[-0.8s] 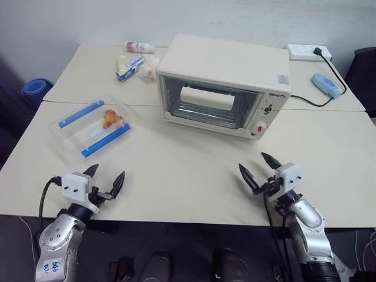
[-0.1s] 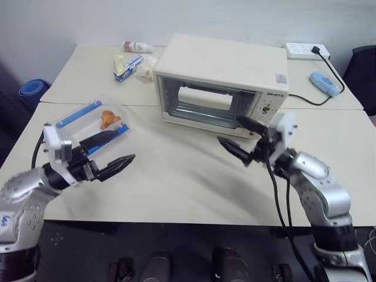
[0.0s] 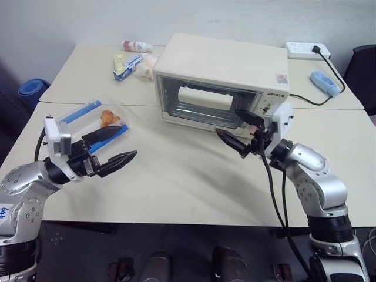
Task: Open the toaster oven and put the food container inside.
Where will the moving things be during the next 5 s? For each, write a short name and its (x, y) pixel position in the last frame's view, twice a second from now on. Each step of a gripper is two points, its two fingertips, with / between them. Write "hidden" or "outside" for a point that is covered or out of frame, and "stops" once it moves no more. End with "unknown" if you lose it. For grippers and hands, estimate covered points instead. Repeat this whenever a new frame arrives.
glass toaster oven door with white handle: (205, 106) (201, 108) (198, 123) (195, 137) (193, 146) stops
clear food container with blue clips: (89, 129) (84, 129) (84, 129) (84, 129) (84, 129) (84, 129) (84, 129) (84, 128) (84, 125) (144, 128) (192, 131)
fried chicken drumstick: (109, 119) (105, 119) (105, 119) (105, 119) (105, 119) (105, 119) (105, 119) (107, 118) (110, 118) (167, 128) (209, 136)
left gripper: (122, 127)/(137, 152) (128, 122)/(144, 143) (143, 131)/(153, 144) (159, 140)/(162, 146) (163, 148)/(165, 152) (62, 178)/(85, 176) (41, 145)/(50, 148) (47, 134)/(50, 138) (54, 132)/(55, 135) (112, 127)/(114, 130) (161, 122)/(162, 124)
right gripper: (216, 129)/(235, 111) (200, 139)/(220, 116) (220, 156)/(239, 133) (240, 174)/(258, 151) (248, 163)/(267, 138) (220, 155)/(235, 124) (215, 160)/(226, 129) (219, 163)/(232, 133) (225, 164)/(239, 135) (237, 168)/(254, 141) (245, 171)/(266, 146)

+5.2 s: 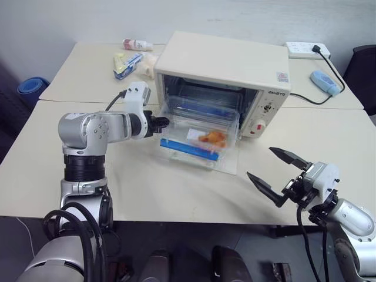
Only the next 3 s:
clear food container with blue clips: (197, 130) (190, 131) (197, 129) (201, 102) (196, 102) stops
fried chicken drumstick: (213, 137) (207, 133) (214, 134) (218, 106) (213, 104) stops
left gripper: (168, 120)/(169, 122) (134, 120)/(145, 127) (176, 151)/(176, 153) (175, 117)/(177, 119) (157, 126)/(163, 135) (135, 142)/(139, 164) (129, 136)/(134, 164)
right gripper: (247, 172)/(269, 147) (236, 181)/(247, 162) (208, 160)/(209, 159) (209, 124)/(210, 122) (226, 142)/(227, 140) (235, 164)/(236, 163) (225, 164)/(226, 163)

